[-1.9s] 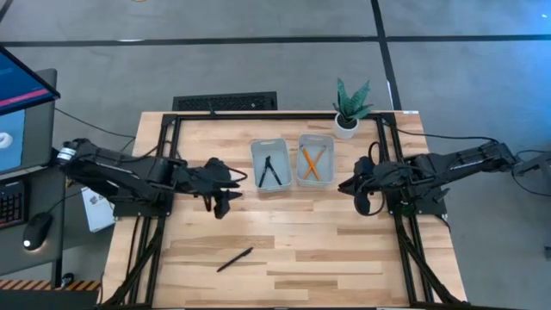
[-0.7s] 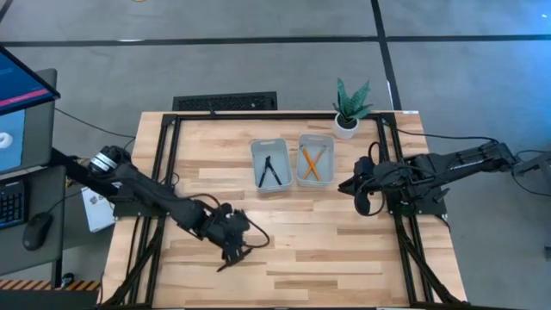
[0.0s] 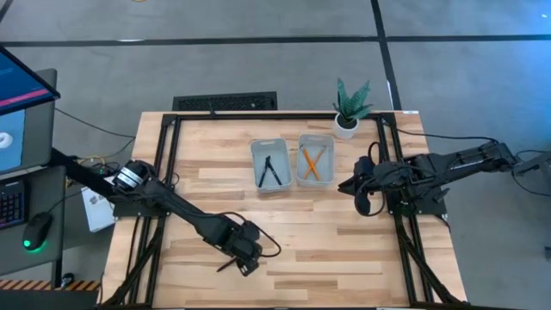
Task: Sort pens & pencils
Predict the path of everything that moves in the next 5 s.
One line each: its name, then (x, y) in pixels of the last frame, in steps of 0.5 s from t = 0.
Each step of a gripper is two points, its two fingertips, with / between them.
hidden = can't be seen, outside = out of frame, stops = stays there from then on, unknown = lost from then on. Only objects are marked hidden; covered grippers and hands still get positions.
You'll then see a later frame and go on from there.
black pen: (235, 259) (234, 258) (233, 257) (232, 257) (232, 257) (233, 257) (233, 257) (233, 257) (236, 245) (245, 221) (258, 192)
robot's left gripper: (243, 248)/(247, 255) (239, 252)/(244, 258) (238, 249)/(243, 256) (239, 247)/(244, 253) (239, 246)/(244, 252) (238, 246)/(243, 252) (237, 247)/(241, 251) (239, 247)/(241, 248) (242, 236)/(243, 238) (246, 222)/(247, 224) (263, 191)/(264, 192)

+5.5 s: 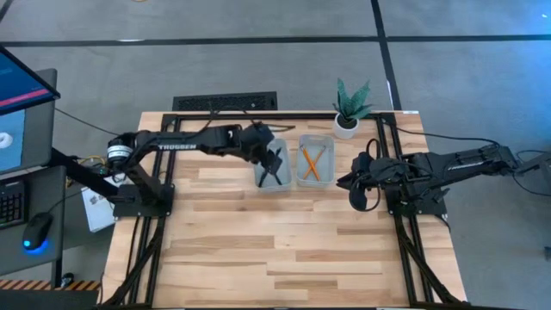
black pen: (270, 162) (270, 163) (265, 167) (259, 171) stops
black pen: (264, 171) (266, 172) (267, 173) (271, 174) (278, 174) stops
robot's left gripper: (275, 159)/(276, 160) (273, 156)/(275, 157) (272, 166)/(273, 167) (276, 167)/(277, 168) (275, 160)/(278, 162) (266, 143)/(269, 145) (230, 132)/(231, 137) (202, 139)/(204, 144) (176, 130)/(179, 134) (182, 137)/(185, 140) (182, 137)/(185, 140)
robot's right gripper: (337, 185)/(338, 180) (337, 185)/(338, 180) (337, 185)/(338, 180) (337, 185)/(338, 180) (337, 185)/(338, 180) (336, 184)/(338, 180) (338, 170)/(340, 166) (342, 140)/(344, 135) (342, 124)/(345, 120) (342, 131)/(344, 128) (345, 136)/(346, 132)

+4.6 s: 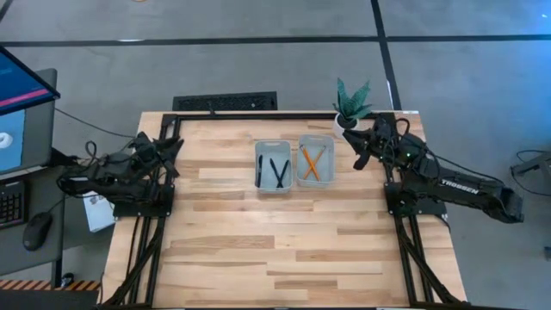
robot's left gripper: (182, 137)/(185, 140) (185, 140)/(188, 143) (191, 139)/(193, 143) (204, 139)/(207, 143) (199, 137)/(203, 139) (197, 141)/(200, 144) (197, 141)/(200, 144) (195, 139)/(199, 142) (195, 140)/(199, 143) (204, 146)/(207, 150) (204, 147)/(207, 150)
robot's right gripper: (342, 132)/(344, 129) (345, 136)/(347, 133) (347, 133)/(349, 130) (347, 134)/(348, 130) (346, 135)/(347, 132) (349, 131)/(351, 128) (355, 134)/(357, 130) (358, 136)/(360, 133) (357, 136)/(360, 133) (354, 141)/(356, 138) (351, 147)/(353, 143)

